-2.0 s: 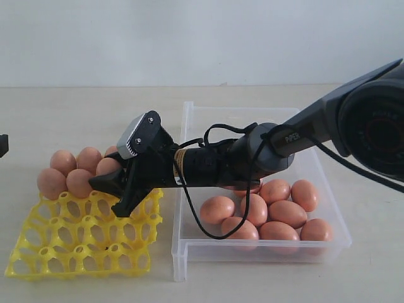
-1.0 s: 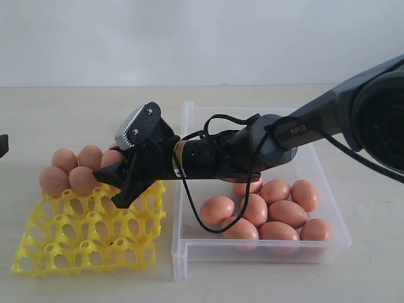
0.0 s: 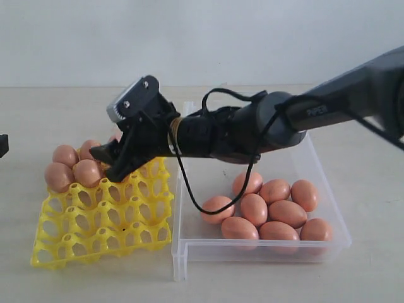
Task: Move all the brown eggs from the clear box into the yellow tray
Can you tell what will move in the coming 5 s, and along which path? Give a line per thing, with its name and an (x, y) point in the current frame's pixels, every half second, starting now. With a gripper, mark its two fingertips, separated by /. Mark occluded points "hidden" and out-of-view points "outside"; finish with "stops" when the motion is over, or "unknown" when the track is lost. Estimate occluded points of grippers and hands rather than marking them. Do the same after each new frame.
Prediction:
brown egg: (275, 191) (275, 191) (275, 191) (275, 191) (275, 191) (275, 191) (275, 191) (275, 191) (275, 191) (276, 182) hidden
robot's right gripper: (91, 152)/(116, 126) (164, 61)/(164, 61) (265, 96)/(265, 96) (252, 130)/(252, 130) (246, 151)/(246, 151) (245, 156)/(245, 156) (256, 173)/(276, 160) (264, 189)/(278, 170) (270, 199)/(272, 175) (263, 195)/(264, 176) (235, 122)/(250, 108)

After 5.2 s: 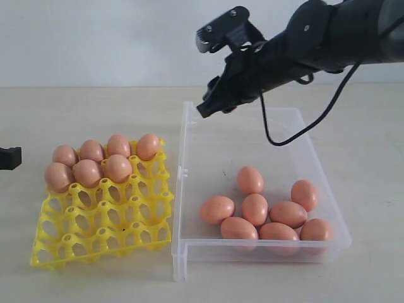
clear plastic box: (255, 188) (255, 188) (255, 188) (255, 188) (254, 188) (252, 189) (245, 187) stops
brown egg: hidden (169, 79) (139, 91) (149, 133) (151, 145) (148, 149) (142, 149) (140, 148) (142, 155) (144, 162) (144, 162)
brown egg: (250, 181) (287, 169) (294, 167) hidden hidden (292, 169) (287, 168) stops
brown egg: (217, 210) (217, 210) (217, 210) (217, 210) (215, 210) (213, 210) (208, 209) stops
brown egg: (255, 210) (255, 210) (255, 210) (255, 210) (253, 210) (250, 210) (244, 209) stops
robot's right gripper: (202, 102)/(218, 89) (157, 87)/(178, 76) (110, 89)/(132, 76) (138, 140)/(152, 127) (138, 154)/(151, 140) (131, 159)/(143, 143) (126, 160)/(137, 143) (125, 159)/(137, 143) (123, 163)/(141, 141) (131, 117)/(153, 97) (175, 43)/(176, 43)

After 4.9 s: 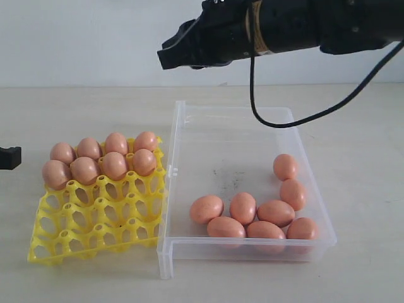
brown egg: (285, 167) (285, 167) (285, 167) (285, 167) (283, 168) (280, 169) (279, 169) (258, 137) (229, 93) (160, 102) (90, 140)
robot's right gripper: (164, 48)/(172, 45) (286, 54)/(286, 54) (294, 84)/(294, 84) (271, 143)/(274, 142) (263, 166)/(288, 158) (259, 175)/(283, 168) (259, 174)/(280, 165) (244, 133)/(264, 125) (217, 95)/(239, 91) (142, 96)/(160, 84) (35, 157)/(56, 137)

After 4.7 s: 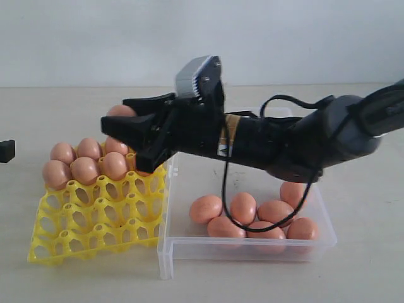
brown egg: (122, 118) (68, 155) (49, 171) (50, 175) (48, 180) (45, 186) hidden (53, 193) stops
robot's right gripper: (98, 123)/(116, 107) (27, 158)/(48, 141) (22, 178)/(43, 162) (21, 176)/(42, 158) (24, 188)/(43, 170) (21, 192)/(40, 173) (16, 198)/(40, 175) (7, 161)/(34, 138) (19, 21)/(19, 21) (189, 45)/(189, 45) (211, 83)/(211, 83)

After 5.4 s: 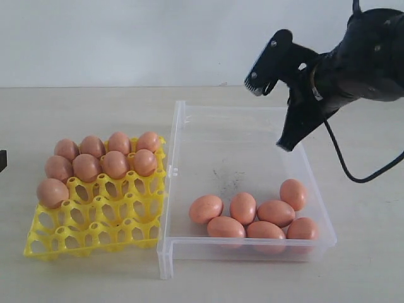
brown egg: (206, 209) (205, 210) (204, 211) hidden hidden (209, 188) hidden hidden (77, 164) (78, 167) (80, 175)
robot's right gripper: (294, 108)/(294, 108) (228, 147)/(228, 146) (200, 206)/(199, 174) (200, 218)/(197, 186) (194, 223)/(194, 192) (192, 205)/(195, 182) (153, 113)/(170, 95) (35, 94)/(62, 77) (71, 162)/(83, 144) (55, 177)/(68, 159) (56, 183)/(69, 166)

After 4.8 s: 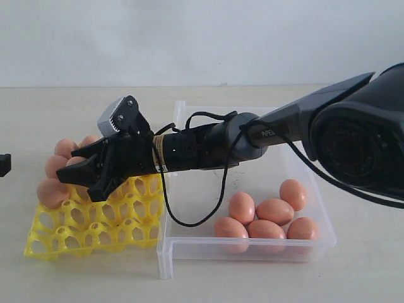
brown egg: (78, 169) (81, 181) (83, 184) (86, 187) stops
robot's right gripper: (55, 174)/(68, 157) (57, 184)/(70, 168) (54, 187)/(72, 167) (44, 153)/(60, 129) (126, 29)/(126, 29) (291, 43)/(291, 43) (258, 135)/(258, 135) (226, 181)/(256, 176) (223, 191)/(252, 185) (218, 201)/(248, 191) (220, 216)/(250, 206)

